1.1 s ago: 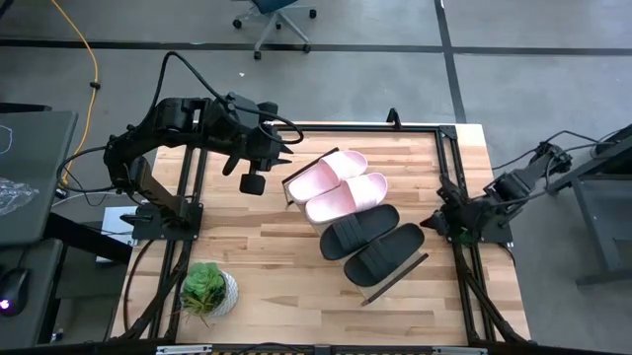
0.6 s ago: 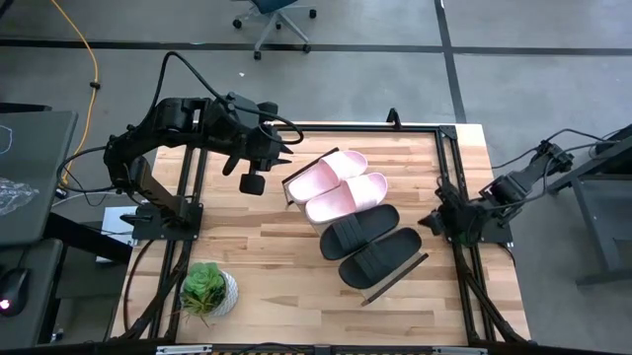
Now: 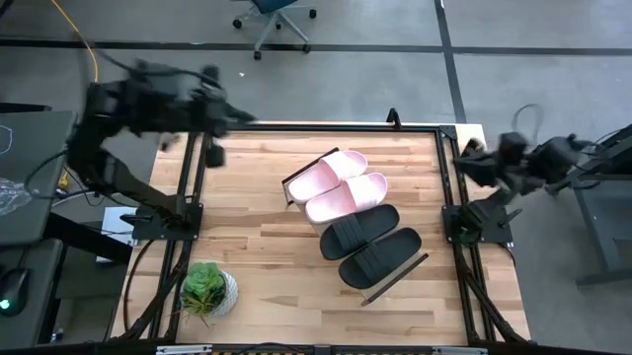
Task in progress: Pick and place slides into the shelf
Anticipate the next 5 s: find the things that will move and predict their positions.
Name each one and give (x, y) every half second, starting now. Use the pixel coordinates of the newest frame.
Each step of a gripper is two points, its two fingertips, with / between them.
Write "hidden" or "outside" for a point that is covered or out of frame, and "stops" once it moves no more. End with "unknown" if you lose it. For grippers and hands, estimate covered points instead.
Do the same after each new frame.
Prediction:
robot's left gripper: (258, 121)/(258, 121) (225, 123)/(225, 123) (230, 154)/(230, 154) (227, 166)/(227, 166) (226, 173)/(226, 173) (245, 194)/(245, 194) (249, 209)/(249, 209) stops
robot's right gripper: (449, 165)/(448, 165) (433, 188)/(433, 188) (443, 181)/(443, 181) (435, 186)/(435, 186) (433, 181)/(433, 181) (435, 175)/(435, 175) (437, 175)/(437, 175) (457, 176)/(457, 176) (446, 198)/(446, 198) (445, 216)/(445, 216) (433, 214)/(433, 214)

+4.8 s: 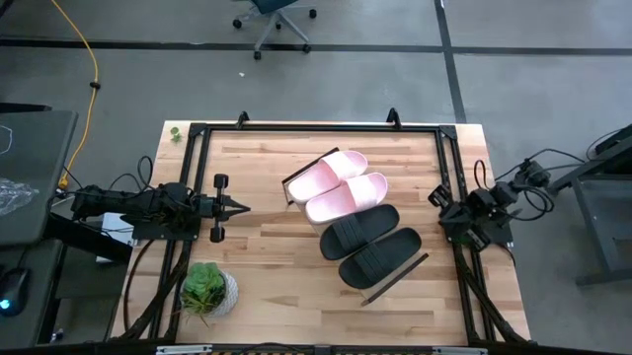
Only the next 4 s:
robot's right gripper: (440, 223)/(440, 223) (415, 204)/(415, 204) (400, 205)/(400, 205) (397, 201)/(397, 201) stops

